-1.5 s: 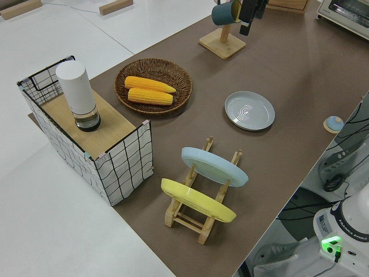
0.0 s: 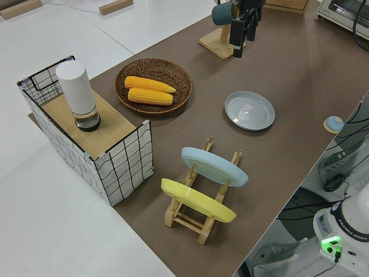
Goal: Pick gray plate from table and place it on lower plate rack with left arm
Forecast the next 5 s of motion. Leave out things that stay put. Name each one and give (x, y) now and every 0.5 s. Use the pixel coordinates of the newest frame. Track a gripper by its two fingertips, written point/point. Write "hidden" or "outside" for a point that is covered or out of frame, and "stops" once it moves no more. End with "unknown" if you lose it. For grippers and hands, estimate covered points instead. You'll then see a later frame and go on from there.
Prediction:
gray plate: (250, 111) (250, 111) (250, 111) (250, 111) (249, 111) (248, 112) (247, 111) (245, 104) (241, 103) (234, 114) (232, 127)
black robot gripper: (237, 56)/(250, 40) (236, 81)/(249, 65) (235, 105)/(247, 89) (235, 125)/(245, 110) (236, 127)/(242, 117) (236, 127)/(239, 123) (237, 124)/(239, 121) (238, 113)/(240, 110) (237, 106)/(238, 103) (231, 109)/(232, 106) (228, 117)/(229, 114)

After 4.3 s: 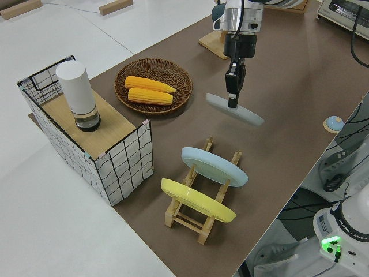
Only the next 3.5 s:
gray plate: (235, 110) (233, 122) (230, 135) (228, 140) stops
black robot gripper: (232, 107)/(234, 104) (229, 115)/(230, 112) (226, 122)/(227, 120) (224, 125)/(227, 124) (229, 107)/(233, 107) (240, 72)/(245, 70) (242, 47)/(251, 40) (237, 31)/(252, 15)

